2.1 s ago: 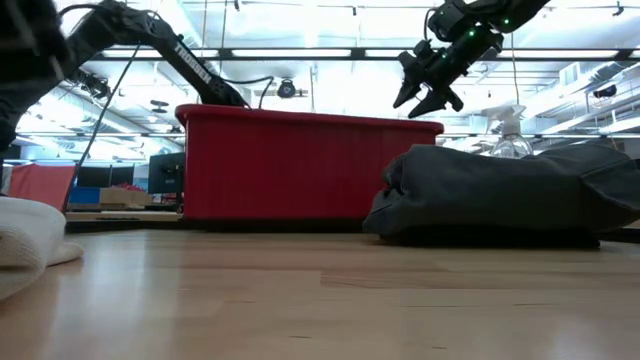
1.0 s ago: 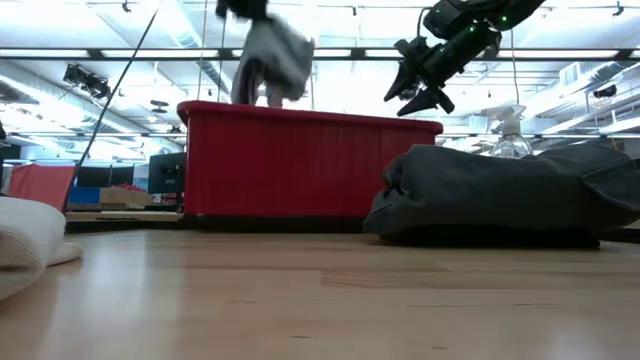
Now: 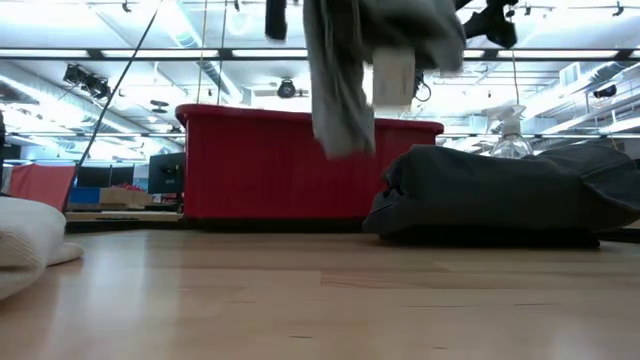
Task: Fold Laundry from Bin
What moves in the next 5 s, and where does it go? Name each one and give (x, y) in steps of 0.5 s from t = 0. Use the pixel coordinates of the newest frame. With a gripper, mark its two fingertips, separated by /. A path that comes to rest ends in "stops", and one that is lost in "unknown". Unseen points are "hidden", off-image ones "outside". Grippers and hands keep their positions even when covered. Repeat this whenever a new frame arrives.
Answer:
gray shirt with tag: (376, 42) (359, 66) (344, 96) (337, 152) (330, 208) (330, 208) (325, 213) (320, 188) (310, 190) (290, 190) (288, 184)
robot's left gripper: outside (276, 131)/(277, 128) outside (339, 117)/(350, 99) (297, 78)/(307, 46) (268, 24)/outside (218, 48)/outside (250, 43)/outside (293, 94)/(317, 63) (289, 114)/(320, 94) (273, 120)/(275, 119)
robot's right gripper: (436, 20)/(444, 42) outside/(453, 23) outside/(466, 8) outside/(484, 11) (500, 83)/(461, 90) (461, 216)/(418, 192) (409, 250)/(400, 243) (389, 109)/(389, 110) (339, 121)/(339, 122) (312, 102)/(313, 103) (315, 94)/(317, 102)

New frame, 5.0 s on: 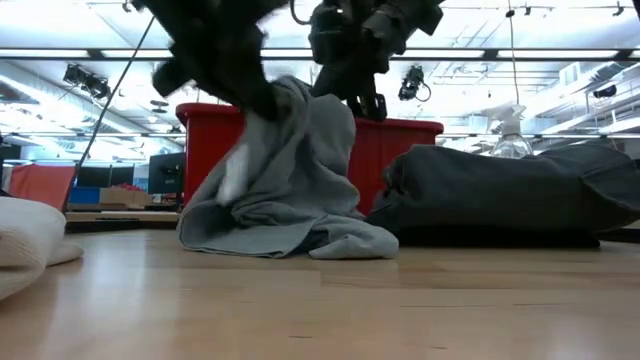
gray shirt with tag: (288, 184) (257, 157) (228, 155) (230, 154) (239, 148) (286, 127) (260, 125) (323, 145) (356, 159) (309, 166) (274, 161)
robot's left gripper: (273, 120)/(275, 119) (212, 51)/(212, 51) (209, 54)/(210, 53) (220, 48)/(221, 47) (227, 50)/(229, 48) outside outside outside outside outside outside
robot's right gripper: (315, 94)/(317, 102) (370, 88)/(361, 106) (330, 104)/(320, 125) (308, 124)/(300, 137) (319, 129)/(318, 130) (367, 16)/(366, 17) outside outside outside outside outside

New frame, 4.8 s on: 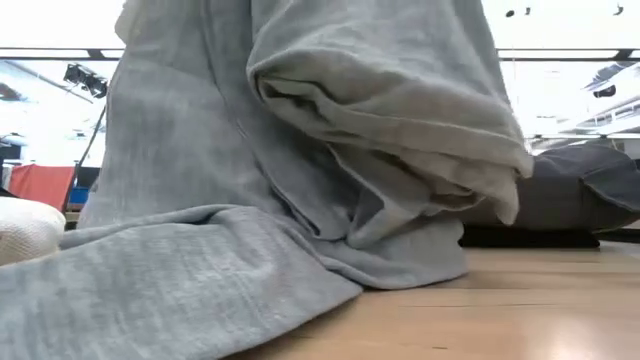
gray shirt with tag: (280, 170) (264, 148) (255, 145) (257, 170) (258, 195) (273, 202) (312, 238) (323, 248) (331, 251) (352, 257) (380, 265)
robot's left gripper: outside outside outside outside (198, 31)/(198, 31) (190, 62)/(186, 58) (147, 7)/outside (210, 135)/(244, 78) (273, 238)/(325, 187) (323, 283)/(375, 227) (327, 280)/(366, 243)
robot's right gripper: outside outside outside outside (395, 70)/(394, 72) (474, 140)/(472, 141) (629, 148)/(581, 181) outside/(615, 192) (538, 71)/(530, 129) (524, 62)/(517, 123) (539, 58)/(526, 121)

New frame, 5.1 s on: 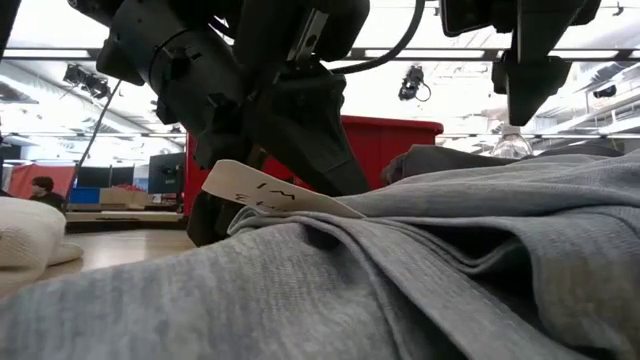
gray shirt with tag: (380, 265) (391, 266) (401, 267) (403, 267) (410, 268) (417, 266) (424, 263) (435, 232) (510, 145) (497, 95) (489, 79)
robot's left gripper: (328, 279)/(366, 244) (345, 262)/(382, 216) (336, 266)/(387, 200) (346, 258)/(395, 196) (374, 238)/(434, 161) (355, 254)/(405, 186) (425, 262)/(473, 197) (475, 194)/(485, 176) (529, 80)/(530, 76) (516, 33)/(518, 30) (455, 34)/(456, 32)
robot's right gripper: (526, 67)/(518, 124) (496, 27)/(473, 92) (528, 79)/(510, 120) (568, 141)/(551, 192) (525, 125)/(508, 180) (527, 198)/(548, 248) (541, 203)/(552, 265) (521, 222)/(522, 236) (535, 173)/(535, 183) (538, 87)/(538, 94) (513, 51)/(514, 56)

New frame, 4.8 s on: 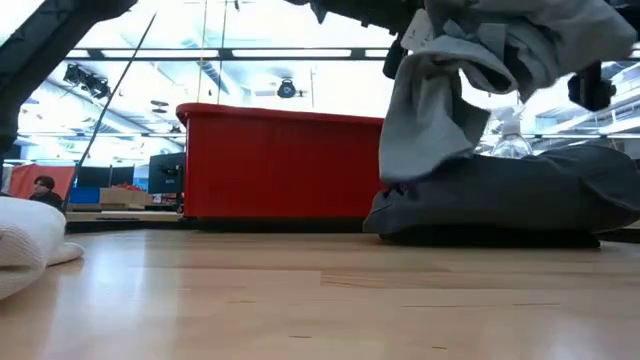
gray shirt with tag: (490, 65) (487, 101) (467, 146) (455, 154) stops
robot's left gripper: (467, 31)/(468, 29) (459, 70)/(459, 69) (404, 159)/(405, 157) (381, 166)/(386, 158) (426, 140)/(432, 128) (424, 182)/(434, 173) (400, 111)/(408, 99) (318, 86)/(326, 81) (282, 156)/(294, 151) (284, 198)/(296, 197) (287, 207)/(288, 207)
robot's right gripper: (514, 62)/(514, 68) (515, 81)/(518, 85) (481, 161)/(485, 163) (472, 155)/(494, 172) (468, 100)/(488, 116) (481, 191)/(496, 200) (461, 95)/(468, 113) (396, 39)/(403, 52) (345, 62)/(355, 73) (336, 77)/(345, 88) (346, 90)/(356, 100)

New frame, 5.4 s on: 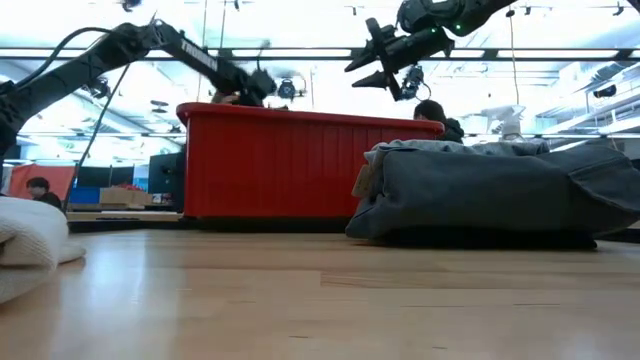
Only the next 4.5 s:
blue plaid garment: hidden (317, 125) (327, 97) (330, 72) (323, 62) (319, 62) (333, 52) (344, 44) (345, 40) (345, 36)
robot's left gripper: (292, 153)/(293, 153) (308, 80)/(309, 80) (309, 18)/(309, 18) outside outside outside outside outside outside outside
robot's right gripper: (344, 68)/(350, 82) (357, 68)/(363, 82) (390, 59)/(397, 70) (397, 43)/(396, 71) outside/(378, 11) outside/(349, 11) outside outside outside outside

